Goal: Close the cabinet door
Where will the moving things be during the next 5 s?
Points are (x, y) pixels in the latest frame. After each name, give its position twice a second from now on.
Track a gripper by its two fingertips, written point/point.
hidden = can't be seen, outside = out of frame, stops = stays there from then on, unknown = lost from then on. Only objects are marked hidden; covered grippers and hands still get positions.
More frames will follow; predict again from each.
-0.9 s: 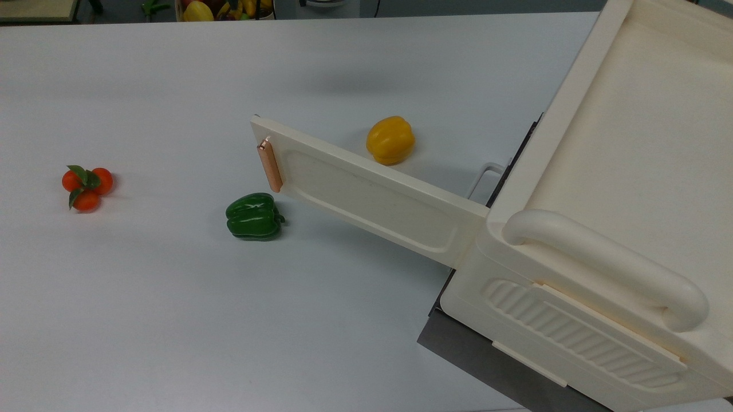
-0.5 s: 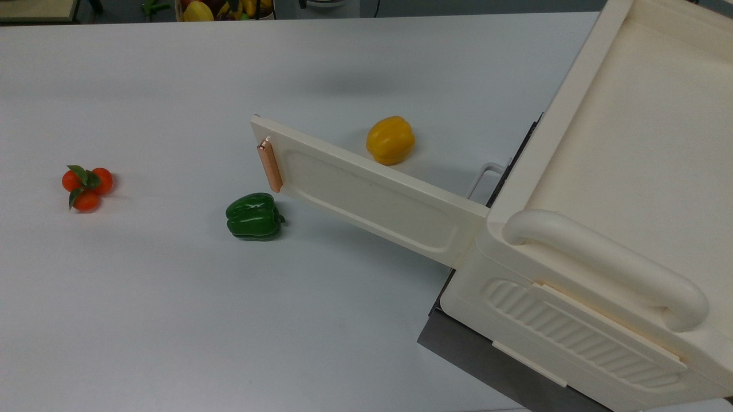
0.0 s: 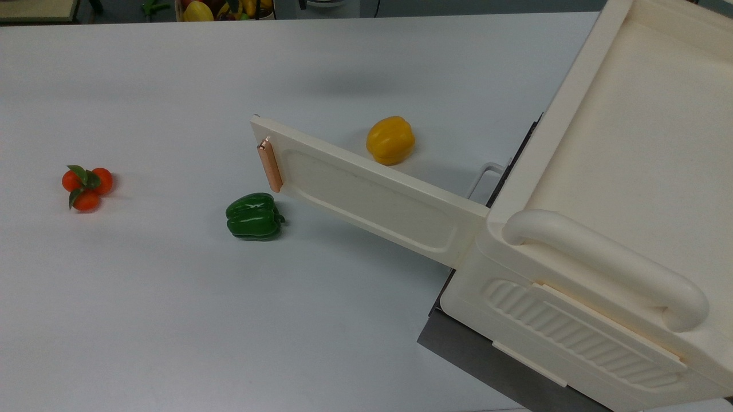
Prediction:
cream cabinet door with copper handle: (366, 195) (366, 195) (366, 195) (366, 195) (366, 195) (366, 195) (366, 195) (373, 187) (388, 174) (416, 159) (467, 145)
gripper: (239, 13)/(301, 9) (239, 13)/(301, 9) (252, 18)/(280, 17) (256, 42)/(256, 42) (179, 102)/(179, 102) (146, 175)/(147, 175) (220, 220)/(220, 220) (268, 221)/(268, 221) (308, 190)/(308, 190) (370, 151)/(371, 151) (449, 133)/(450, 133)

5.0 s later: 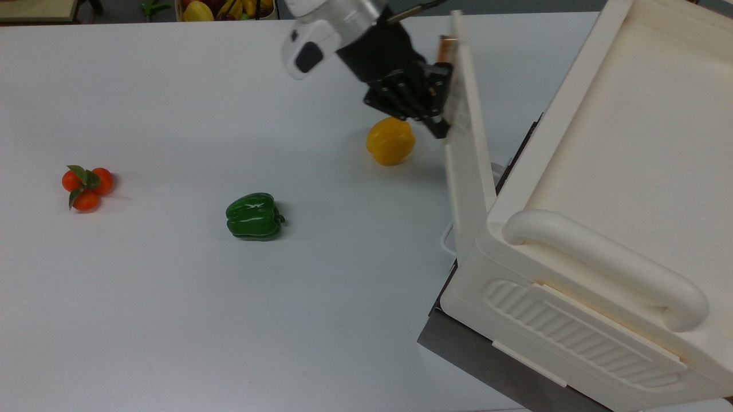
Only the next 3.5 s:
cream cabinet door with copper handle: (466, 145) (513, 150) (523, 156) stops
gripper: (448, 133)/(448, 133) (515, 124)/(516, 124) (539, 126)/(539, 126) (493, 121)/(494, 121) (376, 55)/(413, 56) outside outside unknown

